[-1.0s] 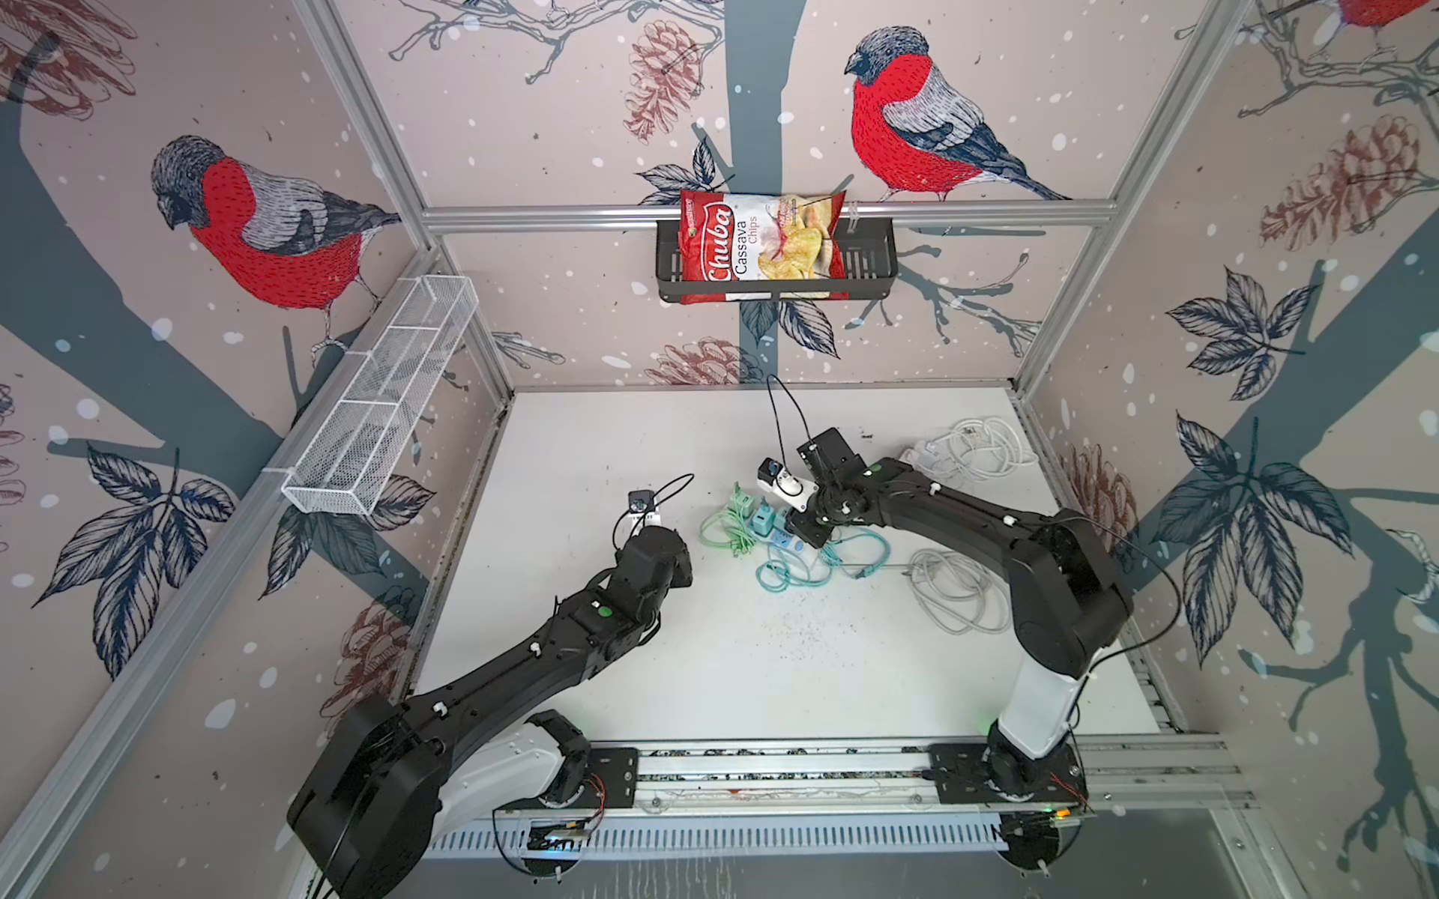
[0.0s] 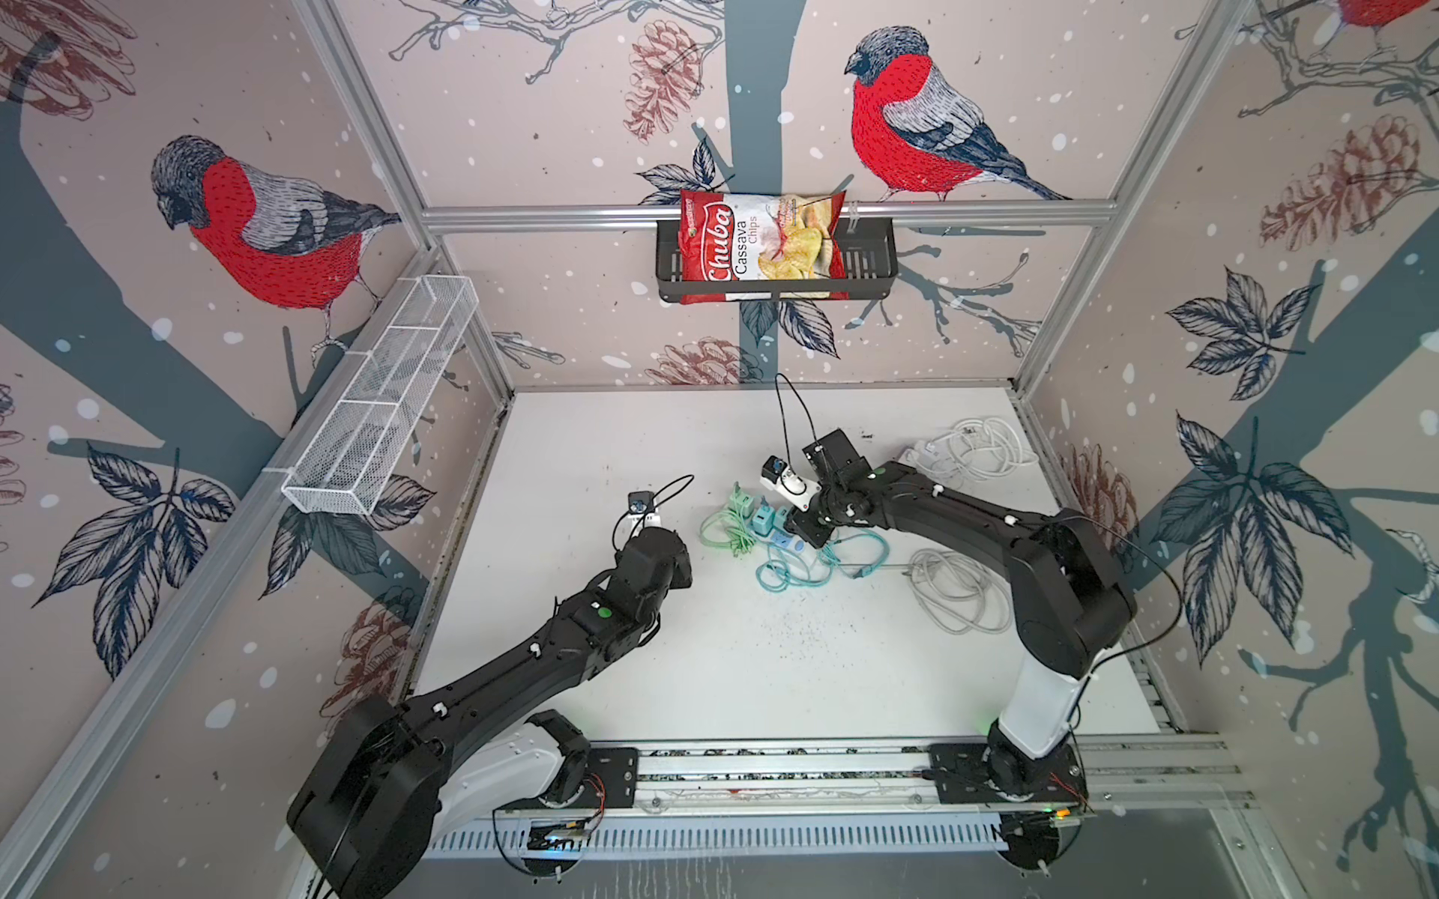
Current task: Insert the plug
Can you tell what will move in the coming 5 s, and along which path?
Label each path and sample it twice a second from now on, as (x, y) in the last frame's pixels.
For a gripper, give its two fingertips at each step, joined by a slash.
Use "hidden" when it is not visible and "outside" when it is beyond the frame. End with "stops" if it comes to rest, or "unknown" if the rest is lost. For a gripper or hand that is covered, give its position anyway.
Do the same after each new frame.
robot's left gripper: (659, 538)/(676, 537) (659, 538)/(676, 537) (659, 539)/(676, 538) (658, 540)/(676, 539) (657, 540)/(675, 538) (662, 534)/(680, 533) (651, 532)/(672, 530) (630, 528)/(653, 525) (615, 528)/(641, 523) (582, 515)/(621, 507) (532, 504)/(596, 485)
robot's right gripper: (788, 528)/(795, 518) (789, 528)/(796, 518) (788, 530)/(795, 520) (792, 535)/(799, 526) (791, 538)/(799, 529) (786, 539)/(794, 530) (780, 532)/(789, 524) (783, 543)/(796, 530) (779, 540)/(799, 522) (774, 526)/(808, 496) (818, 452)/(871, 429)

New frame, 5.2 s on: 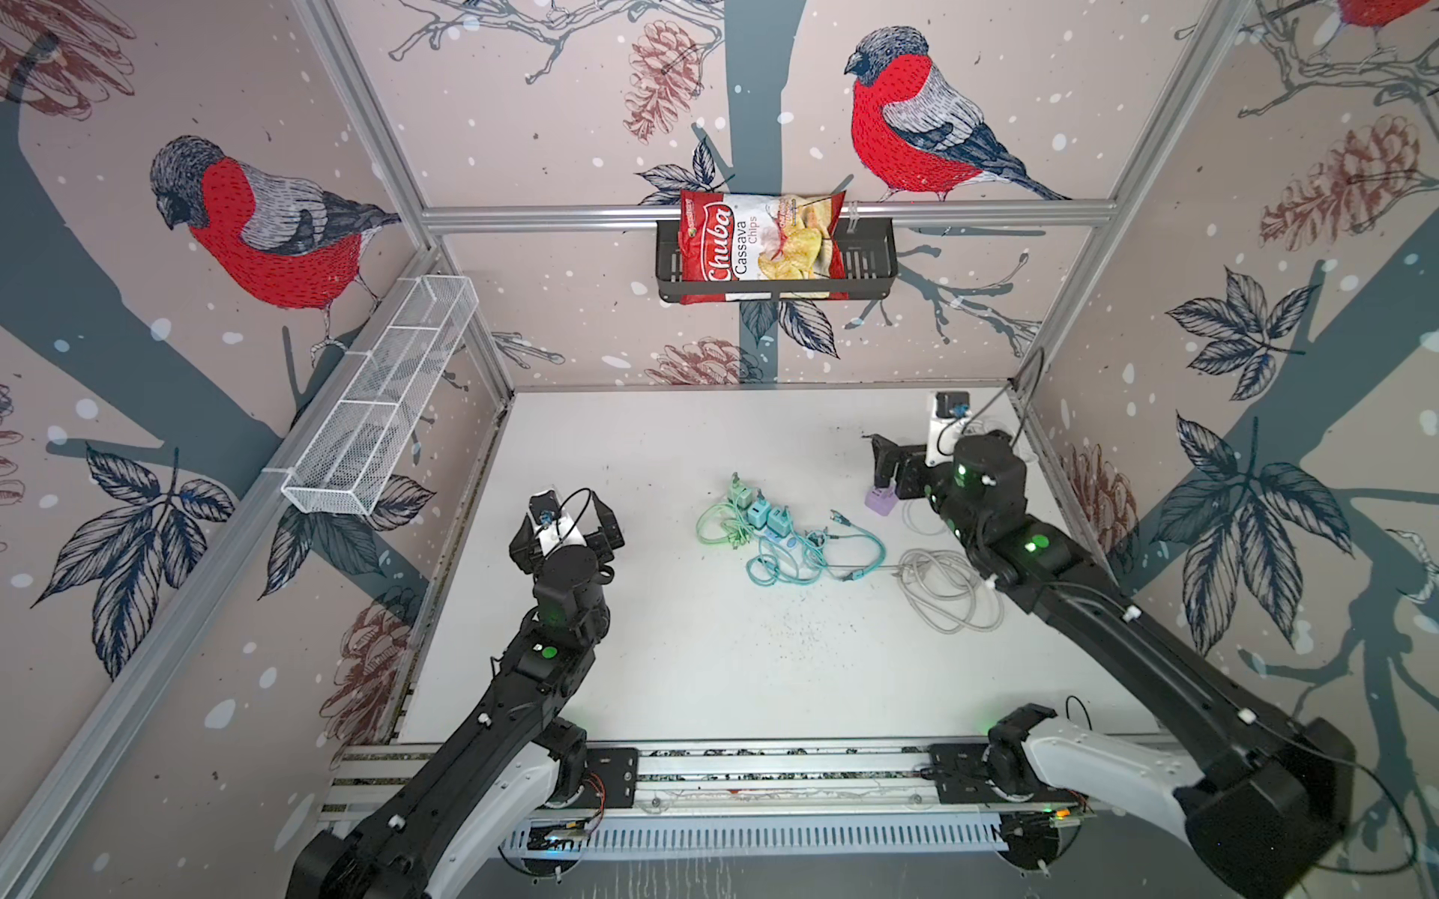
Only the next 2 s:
robot's left gripper: (531, 517)/(593, 496) (525, 525)/(583, 502) (526, 528)/(584, 512) (538, 534)/(595, 521) (544, 540)/(600, 530)
robot's right gripper: (876, 438)/(936, 434) (970, 452)/(1031, 479) (1002, 504)/(1063, 535) (999, 520)/(1057, 548) (957, 509)/(1014, 521)

